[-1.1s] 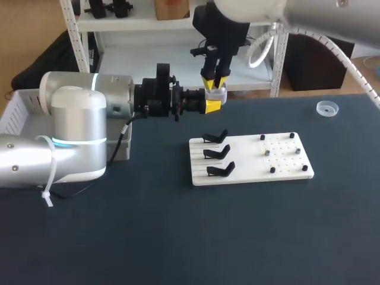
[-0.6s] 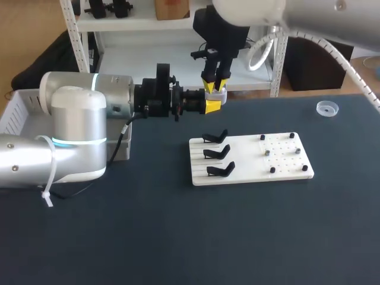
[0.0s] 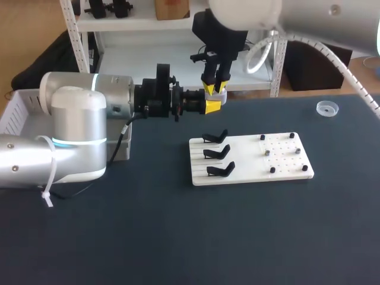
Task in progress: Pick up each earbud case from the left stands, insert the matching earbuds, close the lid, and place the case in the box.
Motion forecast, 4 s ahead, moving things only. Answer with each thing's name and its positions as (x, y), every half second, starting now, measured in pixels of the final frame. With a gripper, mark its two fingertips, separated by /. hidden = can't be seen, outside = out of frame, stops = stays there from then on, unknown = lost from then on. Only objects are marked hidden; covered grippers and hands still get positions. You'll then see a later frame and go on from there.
lavender earbud case: (216, 94) (216, 94) (216, 94) (216, 94) (216, 94) (216, 95) (216, 95) (191, 85) (160, 74)
robot's left gripper: (219, 99)/(220, 104) (219, 98)/(220, 104) (219, 99)/(220, 104) (219, 98)/(220, 104) (219, 98)/(220, 104) (219, 98)/(220, 104) (219, 98)/(220, 104) (217, 93)/(217, 99) (162, 75)/(162, 81)
robot's right gripper: (211, 93)/(217, 91) (211, 93)/(217, 91) (210, 93)/(215, 91) (208, 92)/(217, 89) (208, 67)/(217, 65) (218, 77)/(226, 75) (220, 86)/(226, 85) (238, 72)/(259, 73) (238, 81)/(272, 84)

